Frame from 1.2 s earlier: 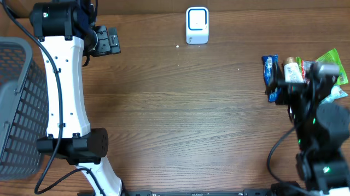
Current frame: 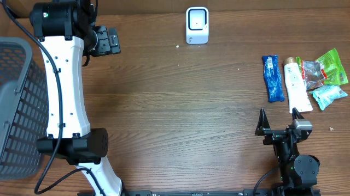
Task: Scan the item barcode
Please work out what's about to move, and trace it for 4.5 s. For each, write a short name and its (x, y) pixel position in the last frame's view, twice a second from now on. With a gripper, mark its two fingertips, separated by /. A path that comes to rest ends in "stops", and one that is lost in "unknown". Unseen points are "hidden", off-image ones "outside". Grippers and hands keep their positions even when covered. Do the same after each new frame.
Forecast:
robot's left gripper: (82, 56)/(115, 49) (82, 55)/(115, 48) (68, 96)/(104, 87) (92, 83)/(125, 85) (102, 101)/(134, 108) (107, 112)/(137, 119) stops

